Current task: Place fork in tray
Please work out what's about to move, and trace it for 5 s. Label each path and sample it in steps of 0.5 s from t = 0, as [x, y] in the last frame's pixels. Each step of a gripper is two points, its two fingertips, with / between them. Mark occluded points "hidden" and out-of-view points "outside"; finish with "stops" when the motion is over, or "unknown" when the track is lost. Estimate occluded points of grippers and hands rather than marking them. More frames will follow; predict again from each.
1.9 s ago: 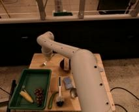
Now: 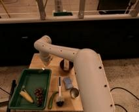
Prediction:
silver metal fork: [45, 66] [46, 68] [46, 68] [44, 68] [42, 70] [39, 72] [37, 75] [35, 77] [35, 77] [35, 78] [37, 81]
robot's right gripper: [46, 66]/[45, 65] [47, 67]/[46, 67] [47, 68]/[46, 67] [45, 68]/[45, 68] [42, 70]/[42, 69] [40, 72]/[39, 72] [37, 75]/[36, 74] [35, 76]/[34, 76] [36, 77]/[33, 77] [41, 78]/[28, 76] [42, 79]/[27, 76]

